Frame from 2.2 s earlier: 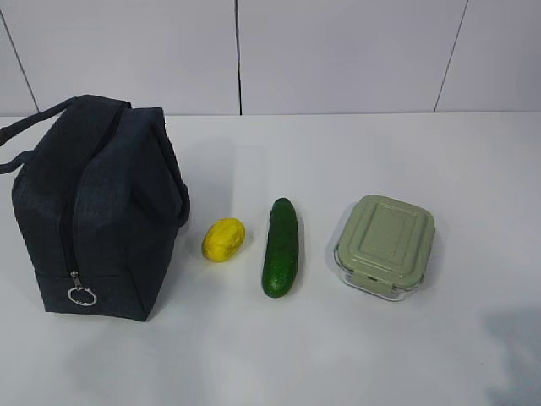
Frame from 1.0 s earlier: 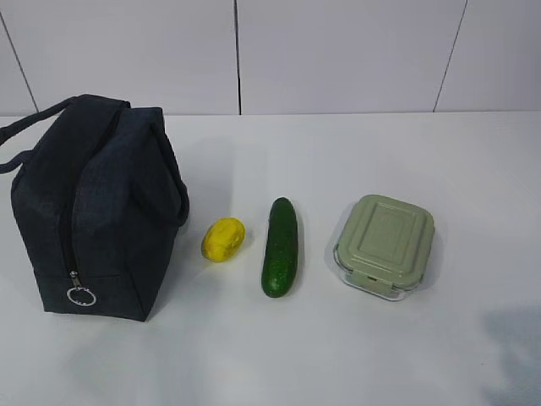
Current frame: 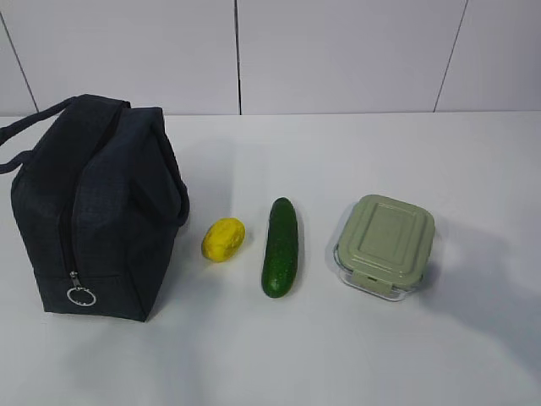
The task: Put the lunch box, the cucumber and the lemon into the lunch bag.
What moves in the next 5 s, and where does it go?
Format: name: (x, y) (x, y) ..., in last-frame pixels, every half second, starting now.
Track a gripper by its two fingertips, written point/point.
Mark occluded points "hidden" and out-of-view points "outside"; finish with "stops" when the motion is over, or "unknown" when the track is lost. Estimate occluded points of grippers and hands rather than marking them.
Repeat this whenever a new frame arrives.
robot's right gripper: outside (473, 245)/(508, 264) (432, 217)/(458, 239) (450, 217)/(463, 245) (438, 236)/(448, 266) (443, 217)/(462, 253) (448, 209)/(470, 242) (433, 233)/(452, 269) (426, 237)/(442, 272) (423, 235)/(437, 267) (424, 230)/(437, 262)

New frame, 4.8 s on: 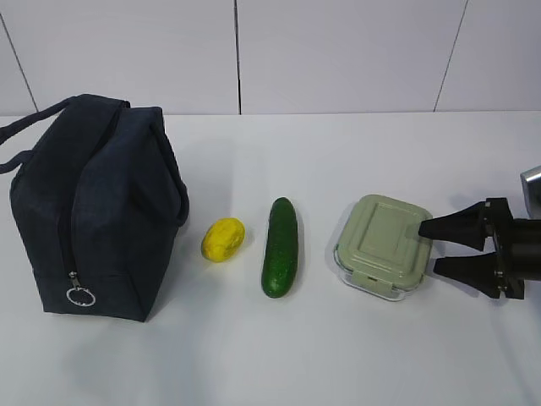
robot's right gripper: (423, 233)/(437, 265) (424, 228)/(437, 260) (419, 233)/(431, 266) (408, 231)/(419, 264) (400, 239)/(411, 272) (402, 235)/(412, 268) stops

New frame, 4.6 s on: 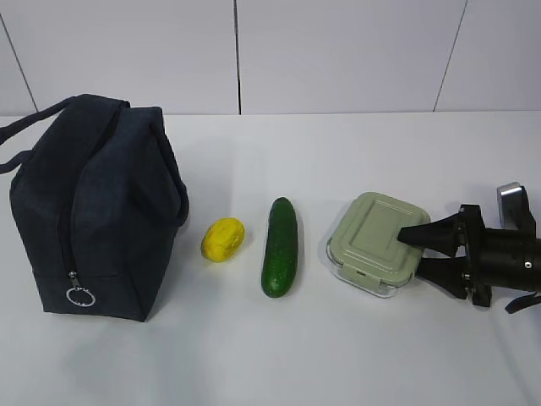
green-lidded lunch box: (378, 244) (377, 244) (377, 244) (376, 245) (375, 245) (374, 247) (373, 250) stops
robot's right gripper: (403, 238)/(411, 265) (403, 239)/(411, 264) (403, 239)/(410, 263) (403, 239)/(410, 263) (402, 243)/(409, 264) (401, 246)/(408, 267) (400, 248)/(407, 269) stops

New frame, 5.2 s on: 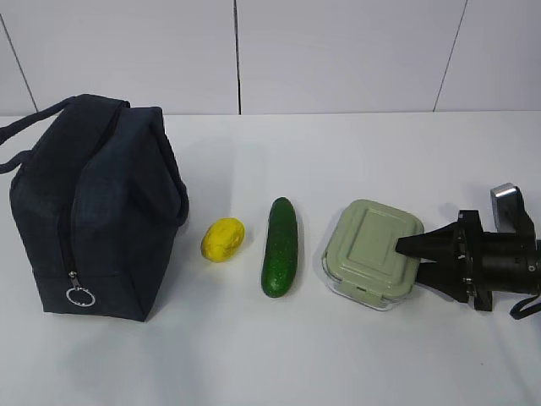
green-lidded lunch box: (373, 254) (374, 255) (374, 255) (375, 256) (375, 256) (376, 255) (377, 253) (377, 253) (381, 239) (368, 217) (366, 192)
robot's right gripper: (400, 250)/(407, 271) (401, 251)/(408, 272) (401, 250)/(409, 272) (402, 251)/(410, 272) (403, 251)/(411, 271) (403, 252)/(411, 273) (405, 247)/(414, 268) (405, 247)/(414, 267) (409, 232)/(417, 252) (396, 213)/(405, 234) (394, 187)/(402, 209)

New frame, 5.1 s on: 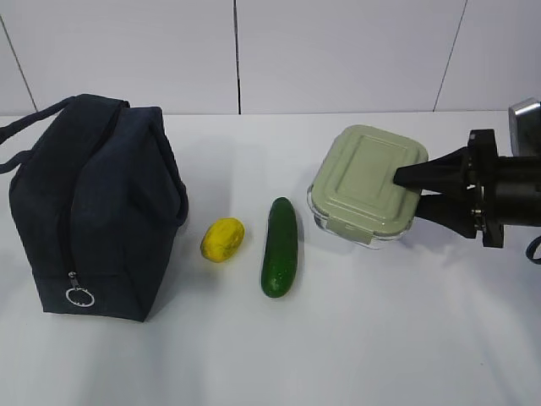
green-lidded lunch box: (367, 185) (356, 152) (320, 91) (280, 74) (244, 86) (225, 95) (210, 81) (202, 96) (201, 112) (194, 120) (179, 123)
dark navy lunch bag: (98, 208) (98, 208) (98, 208) (98, 208) (96, 210) (101, 202) (122, 193) (113, 157) (108, 132) (120, 130) (140, 135)
robot's left gripper: outside outside outside outside/(29, 146) (46, 151)/(73, 144) (92, 153)/(92, 152) (106, 132)/(106, 132) (121, 104)/(121, 104) (128, 58)/(128, 58) (145, 48)/(145, 48) (171, 49)/(171, 49)
robot's right gripper: (396, 180)/(403, 202) (396, 148)/(402, 173) (349, 85)/(354, 112) (320, 62)/(326, 92) (279, 77)/(288, 106) (265, 86)/(275, 115) (256, 71)/(266, 102) (239, 84)/(251, 113) (247, 109)/(262, 133) (206, 101)/(221, 127) (196, 93)/(212, 117)

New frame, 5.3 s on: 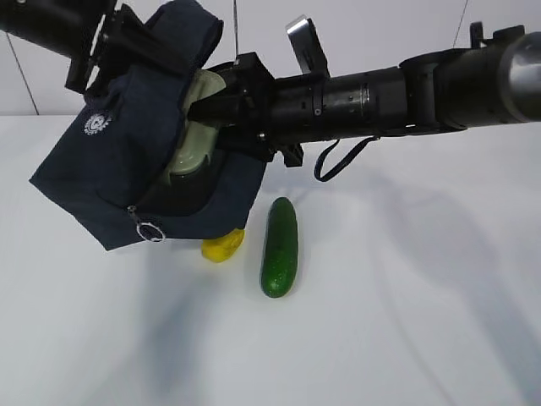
green-lidded lunch box: (169, 125) (163, 134) (154, 145) (155, 165) (159, 190) (147, 196) (135, 201) hidden hidden hidden hidden
dark navy lunch bag: (152, 139) (149, 146) (143, 155) (145, 166) (151, 179) (141, 181) (131, 184) (112, 186) (93, 189) (90, 190) (87, 190)
yellow lemon: (223, 239) (224, 239) (226, 239) (225, 240) (227, 241) (232, 240) (238, 239) stops
robot's left gripper: (178, 74)/(178, 74) (175, 94)/(175, 94) (161, 94)/(161, 94) (156, 100)/(156, 100) (151, 109)/(151, 109) (123, 123)/(123, 123) (100, 136)/(100, 136) (78, 146)/(78, 146) (54, 150)/(54, 149) stops
robot's right gripper: (196, 112)/(212, 133) (189, 119)/(205, 138) (172, 134)/(189, 153) (171, 135)/(188, 156) (164, 125)/(181, 149) (149, 124)/(166, 149) (144, 134)/(162, 155) (167, 168)/(192, 181) (265, 224)/(296, 227) (272, 202)/(302, 206) (263, 211)/(296, 217)

